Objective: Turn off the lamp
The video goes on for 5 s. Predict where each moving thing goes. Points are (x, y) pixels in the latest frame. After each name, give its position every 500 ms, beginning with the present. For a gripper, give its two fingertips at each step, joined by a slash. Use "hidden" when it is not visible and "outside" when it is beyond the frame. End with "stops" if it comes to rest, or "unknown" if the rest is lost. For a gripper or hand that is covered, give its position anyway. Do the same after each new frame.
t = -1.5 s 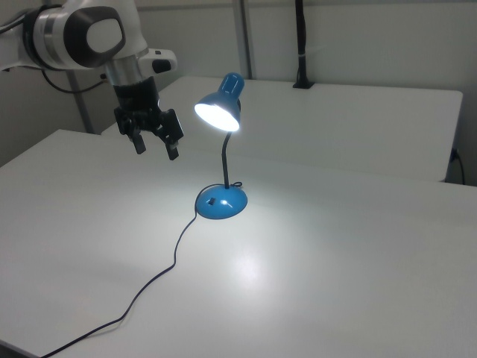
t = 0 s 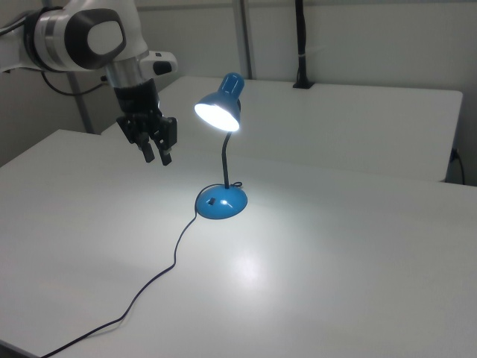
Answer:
gripper: (169, 163)/(152, 160) (161, 164)/(160, 164) (173, 167)/(172, 167) (201, 188)/(201, 188) (214, 200)/(214, 200) (212, 202)/(212, 202) (211, 203)/(211, 203) (205, 220)/(204, 220) (173, 197)/(173, 197) (154, 165)/(137, 163) (157, 152)/(126, 149)

